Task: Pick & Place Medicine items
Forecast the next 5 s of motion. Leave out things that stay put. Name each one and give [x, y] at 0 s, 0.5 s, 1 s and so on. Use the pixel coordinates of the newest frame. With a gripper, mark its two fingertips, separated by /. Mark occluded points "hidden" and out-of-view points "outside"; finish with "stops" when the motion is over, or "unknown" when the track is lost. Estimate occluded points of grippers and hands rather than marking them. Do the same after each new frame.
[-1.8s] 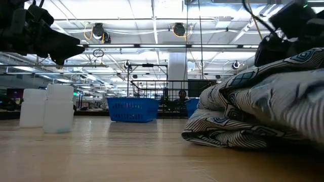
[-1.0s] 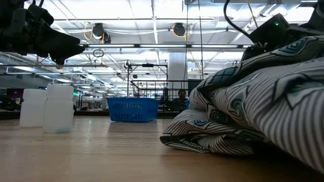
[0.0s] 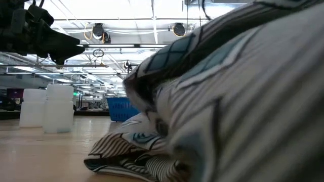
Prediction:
patterned folded cloth: [228, 99] [229, 97] [230, 96] [222, 95] [214, 94] [208, 94] [213, 96] [195, 58] [198, 18] [198, 5] [195, 4]
robot's right gripper: [263, 93]/[242, 125] [243, 41]/[217, 66] [275, 71]/[233, 64] outside/[277, 86] outside/[269, 106] [292, 170]/[250, 128] [244, 143]/[244, 143] [240, 50]/[240, 50] outside outside outside

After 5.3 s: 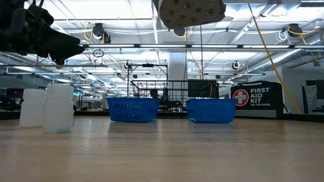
patterned folded cloth: [191, 5] [184, 11] [180, 19] [180, 24] [180, 25] [194, 31] [203, 40] [202, 40] [191, 33] [180, 30] [176, 47]
robot's right gripper: outside [202, 1]/[202, 1] [195, 19]/[195, 19] [194, 28]/[194, 28] [194, 28]/[194, 28] [209, 36]/[209, 36] [219, 44]/[219, 44] [219, 44]/[219, 44] [205, 34]/[205, 34] [191, 31]/[191, 31] [181, 57]/[181, 57]

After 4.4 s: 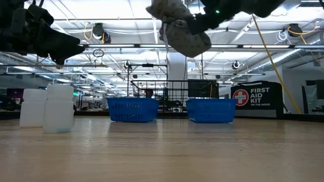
patterned folded cloth: [180, 26] [177, 43] [174, 61] [171, 76] [171, 83] [171, 84] [172, 84] [172, 84] [172, 84] [170, 99] [170, 99]
robot's right gripper: [195, 32]/[195, 32] [179, 50]/[179, 50] [185, 71]/[185, 71] [186, 71]/[186, 71] [184, 78]/[184, 78] [183, 79]/[183, 79] [186, 78]/[186, 78] [187, 79]/[187, 79] [186, 80]/[186, 79] [183, 82]/[185, 79] [181, 80]/[184, 75]

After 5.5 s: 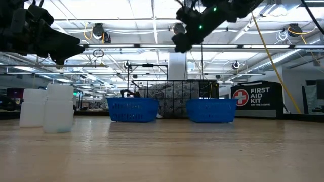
robot's left gripper: [86, 49]/[80, 41] [86, 49]/[80, 41] [86, 49]/[80, 41] [86, 49]/[80, 41] [86, 49]/[80, 41] [86, 39]/[79, 23] [57, 13]/outside outside outside outside outside
robot's right gripper: [178, 53]/[183, 51] [174, 37]/[179, 35] [171, 24]/[172, 25] [222, 10]/[220, 13] [246, 14]/[241, 18] [245, 18]/[241, 21] [245, 21]/[241, 24] [245, 29]/[241, 32] [237, 38]/[234, 39] [233, 37]/[232, 38] [233, 37]/[231, 39]

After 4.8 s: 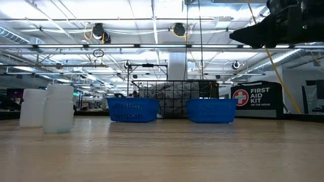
black roll: hidden hidden hidden hidden hidden hidden hidden hidden hidden [2, 59] [15, 47]
robot's right gripper: [233, 37]/[231, 39] [233, 38]/[231, 40] [233, 39]/[231, 40] [233, 39]/[231, 40] [233, 38]/[231, 40] [233, 42]/[231, 43] [233, 45]/[232, 46] stops

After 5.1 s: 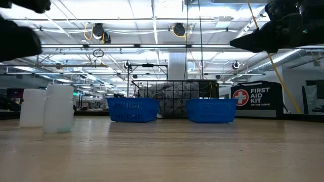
black roll: [18, 44] [61, 50] [104, 56] [128, 55] [141, 68] [141, 80] [140, 91] [140, 99] [142, 100] [145, 102] [147, 102]
robot's left gripper: outside [53, 56]/[53, 46] [100, 67]/[106, 61] [127, 64]/[135, 59] [141, 77]/[149, 70] [140, 97]/[149, 93] [139, 103]/[148, 98] [137, 103]/[151, 97] [140, 102]/[153, 95] [142, 101]/[155, 94] [144, 96]/[155, 87]
robot's right gripper: [233, 45]/[232, 46] [233, 45]/[232, 46] [233, 44]/[231, 45] [233, 42]/[231, 43] stops

